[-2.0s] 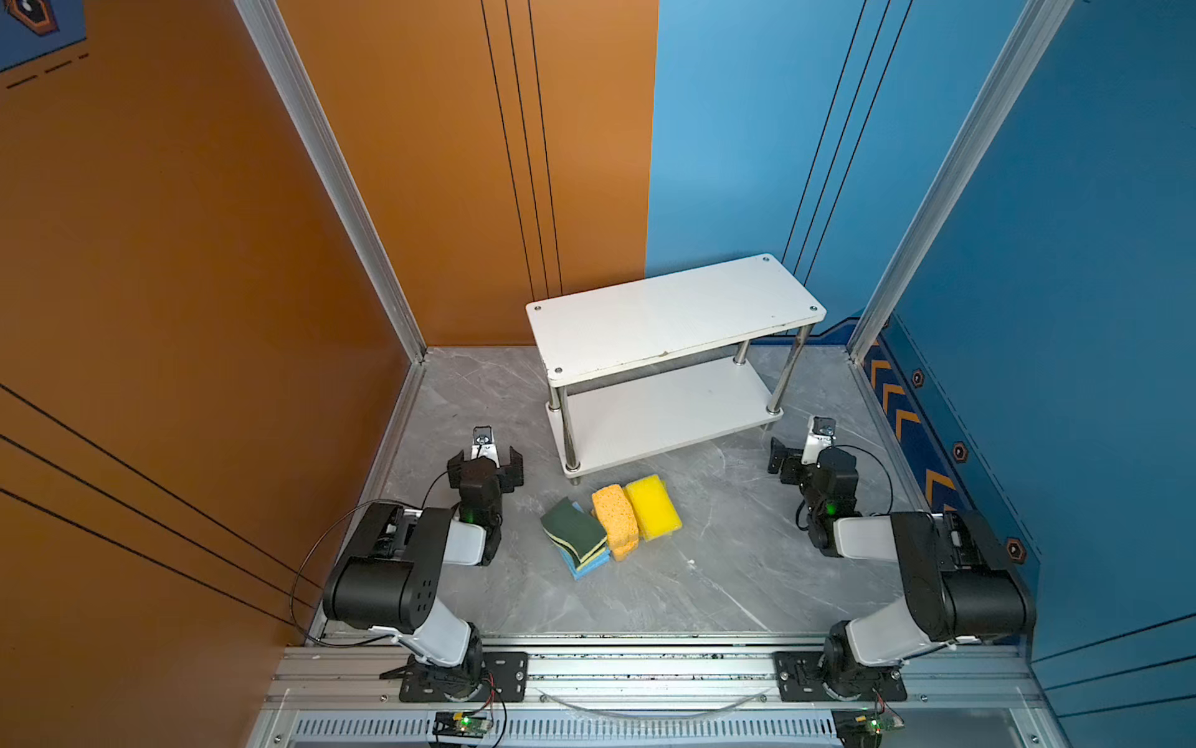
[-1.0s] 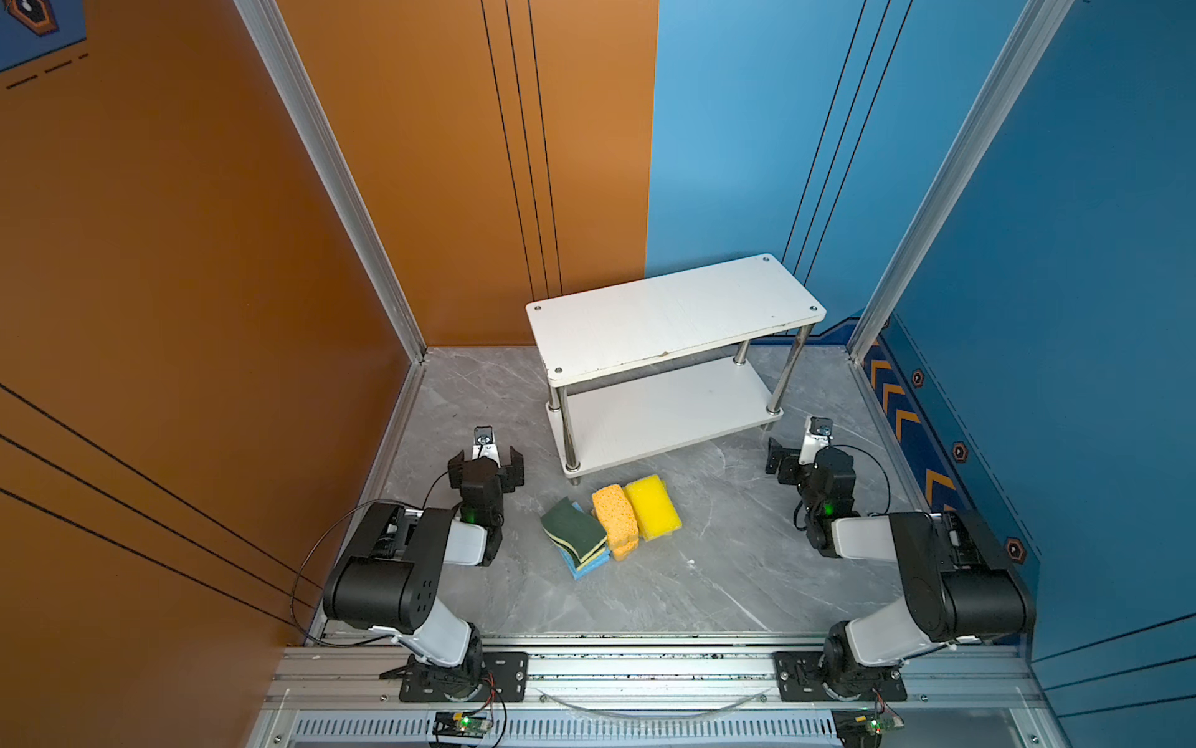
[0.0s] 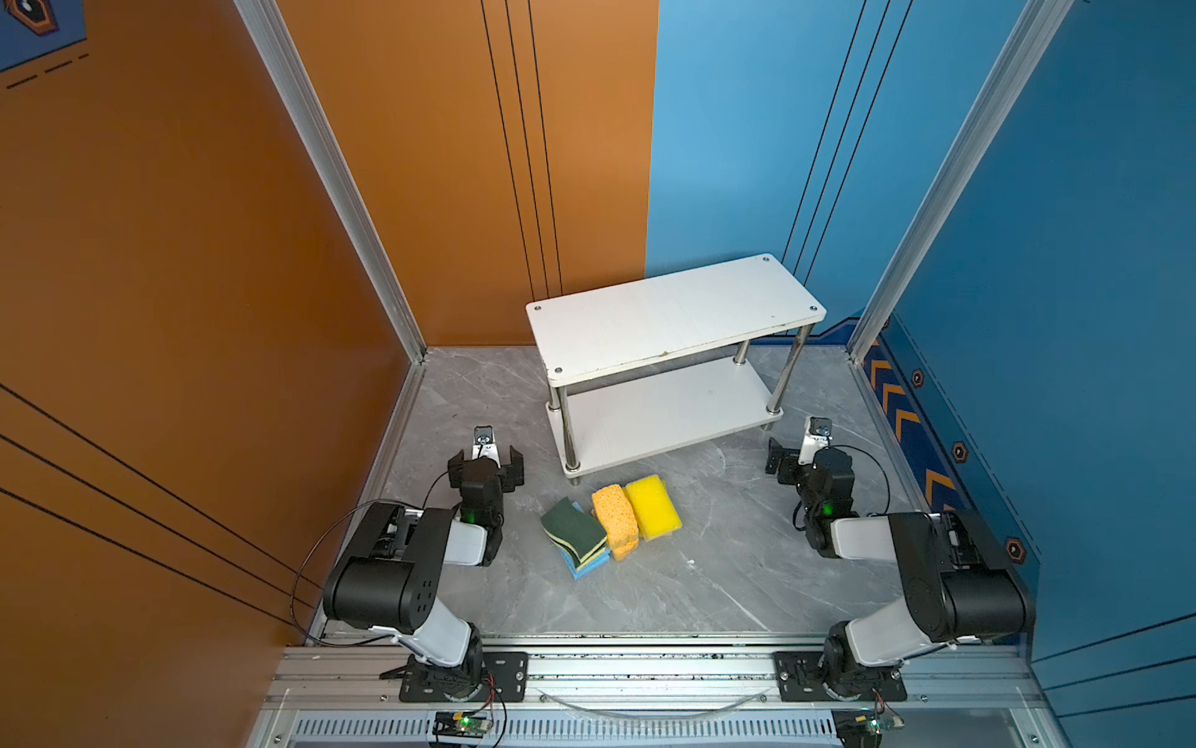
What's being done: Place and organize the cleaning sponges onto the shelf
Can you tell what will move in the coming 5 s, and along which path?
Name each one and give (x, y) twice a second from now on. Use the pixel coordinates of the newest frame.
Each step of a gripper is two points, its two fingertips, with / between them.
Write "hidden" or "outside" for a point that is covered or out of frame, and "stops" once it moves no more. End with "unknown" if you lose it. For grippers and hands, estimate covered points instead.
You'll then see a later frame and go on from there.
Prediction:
robot's left gripper: (464, 447)/(509, 444) (459, 433)/(507, 431) (466, 432)/(514, 421) (512, 472)/(555, 457) (520, 498)/(557, 477) (517, 510)/(553, 487) (519, 513)/(555, 489) (520, 513)/(556, 490) stops
robot's right gripper: (773, 441)/(820, 445) (765, 436)/(813, 435) (697, 430)/(739, 418) (682, 468)/(720, 458) (658, 502)/(694, 486) (646, 521)/(683, 501) stops

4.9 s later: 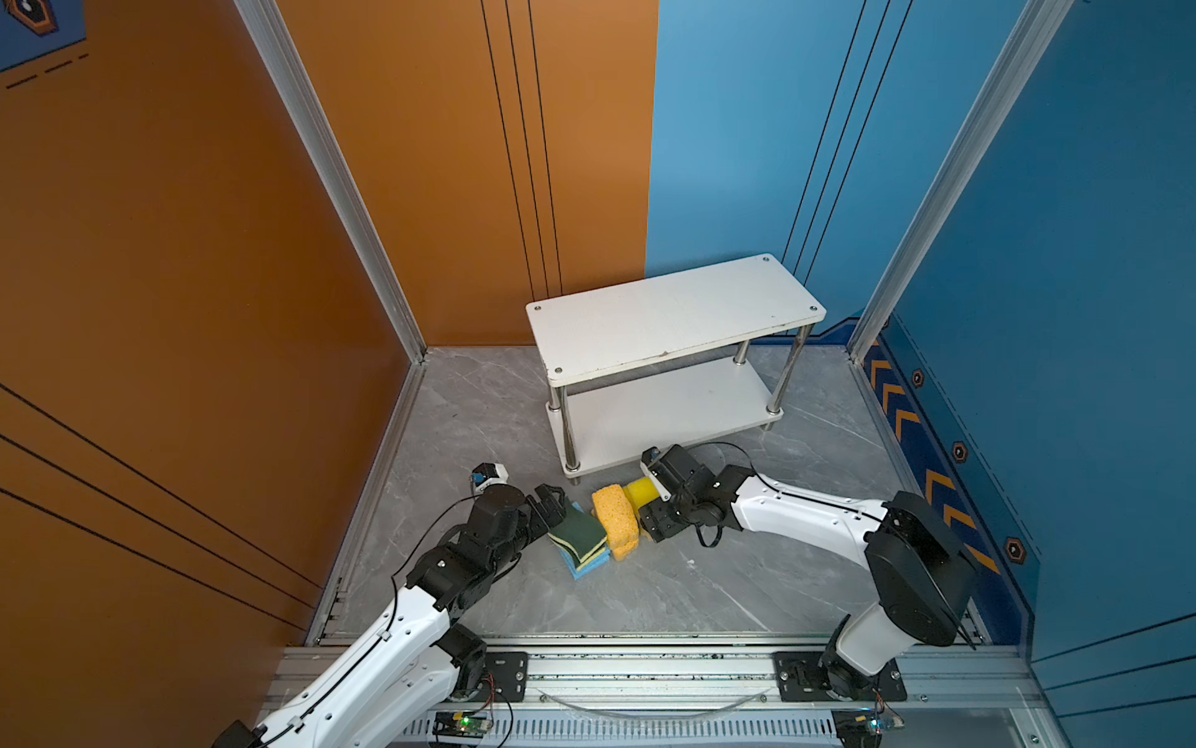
yellow sponge: (650, 505) (653, 501) (658, 492) (687, 467) (720, 432) (734, 407) (747, 398) (743, 393) stops
robot's right gripper: (645, 523)/(678, 503) (648, 521)/(677, 504) (653, 510)/(680, 494) (681, 488)/(708, 475) (714, 450)/(744, 443) (723, 428)/(752, 421) (737, 412)/(766, 407) (732, 410)/(758, 405) (725, 401)/(752, 396) (724, 404)/(751, 398) (725, 411)/(753, 405)

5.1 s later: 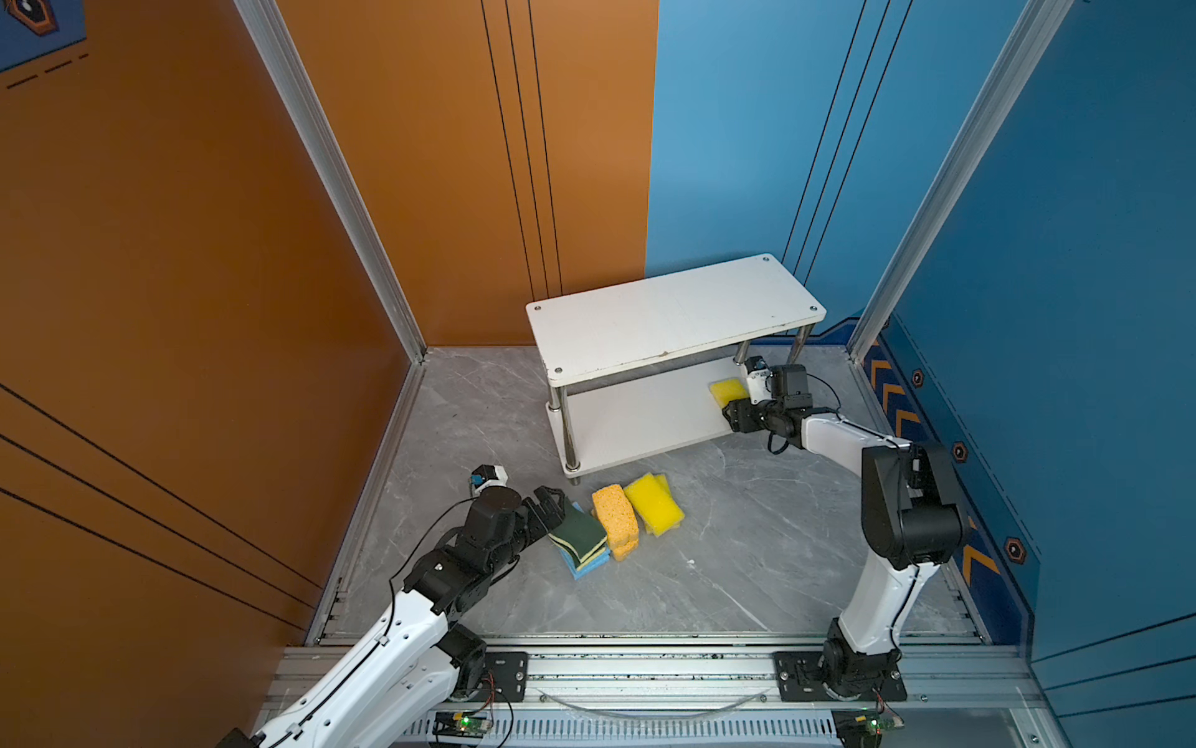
robot's right gripper: (725, 411)/(753, 405) (723, 411)/(754, 405) (725, 404)/(759, 397) (726, 410)/(767, 401) (685, 464)/(722, 448) (669, 511)/(704, 487) (662, 523)/(698, 496) (657, 525)/(693, 499) (649, 527)/(685, 501) stops

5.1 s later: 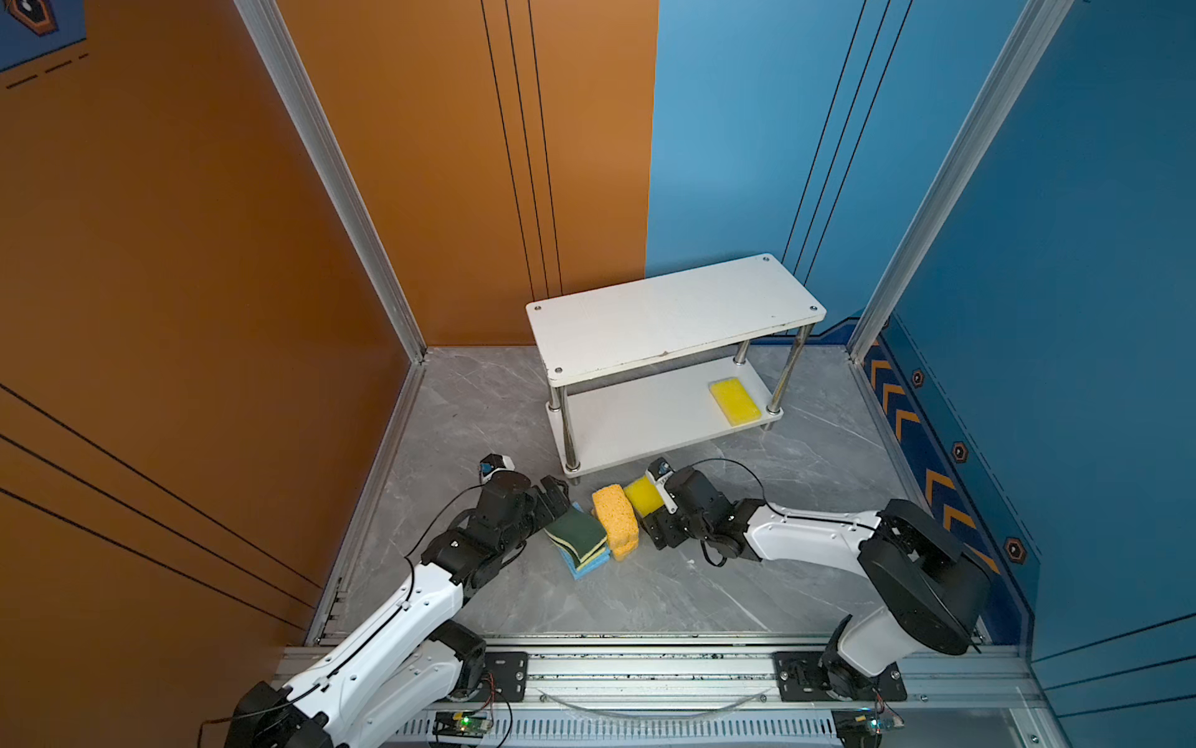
yellow sponge: (650, 503) (652, 500) (658, 495) (662, 495) (654, 500) (654, 501) (654, 500) (655, 496) (664, 485) (679, 455) (695, 418)
robot's right gripper: (644, 523)/(677, 500) (647, 521)/(676, 502) (655, 501)/(682, 484) (662, 496)/(688, 482) (653, 522)/(681, 504) (652, 522)/(683, 502) (655, 526)/(682, 508) (657, 521)/(681, 505) (660, 517)/(686, 500) (671, 488)/(697, 476) (688, 439)/(715, 431)

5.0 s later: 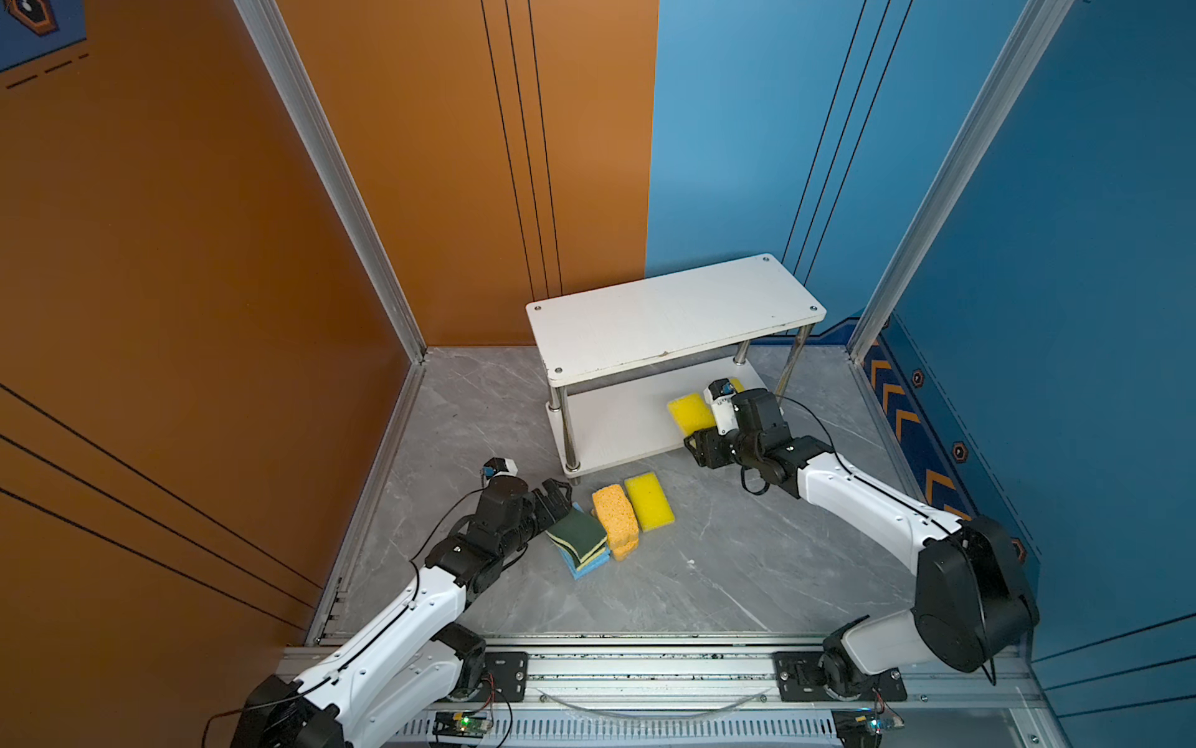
robot's right gripper: (687, 442)/(715, 435) (691, 435)/(719, 429) (697, 430)/(724, 426) (695, 427)/(722, 423) (694, 426)/(723, 421) (693, 425)/(724, 421) (691, 426)/(723, 421) (694, 421)/(728, 416) (698, 429)/(734, 421) (671, 481)/(702, 468) (657, 506)/(690, 491)

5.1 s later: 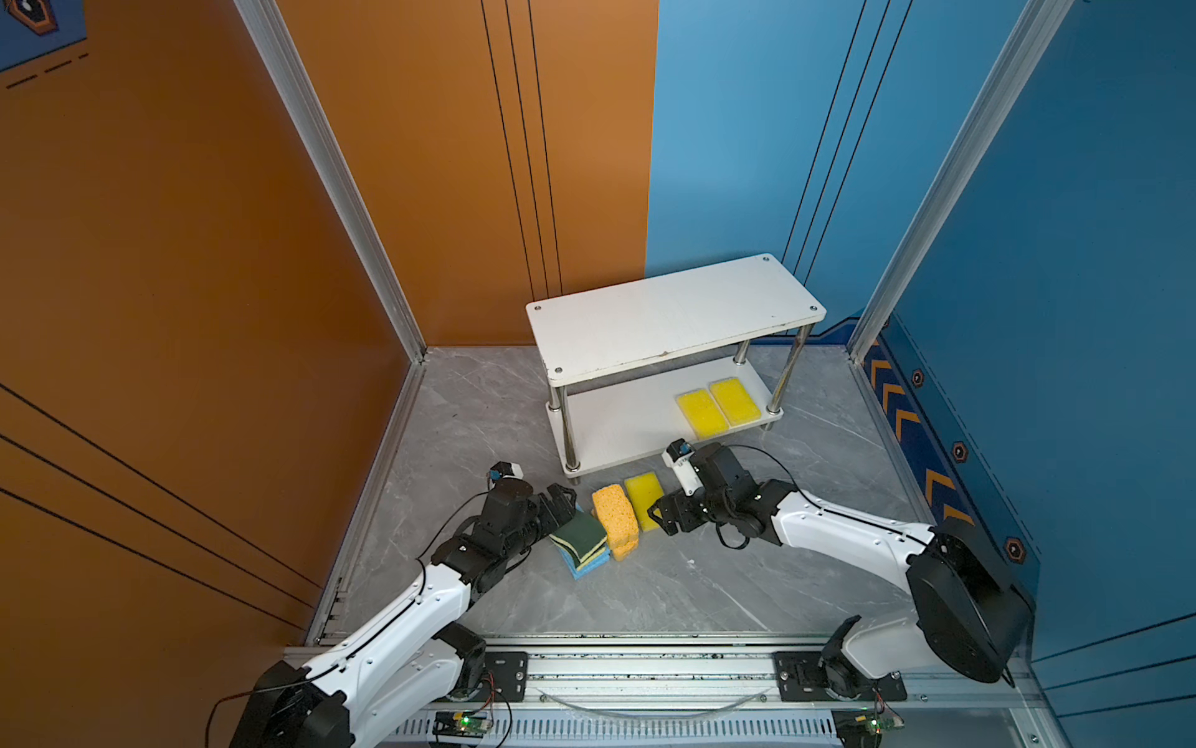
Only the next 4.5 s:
yellow sponge: (648, 501) (648, 501) (647, 500) (659, 487) (684, 460) (692, 461) (700, 462) (697, 450) (684, 433) (677, 427)
robot's right gripper: (651, 513)/(685, 495) (644, 530)/(679, 510) (639, 525)/(672, 508) (649, 512)/(676, 500) (677, 484)/(706, 474) (707, 479)/(736, 471) (700, 486)/(727, 477) (687, 473)/(713, 463) (675, 455)/(701, 446) (672, 451)/(698, 443)

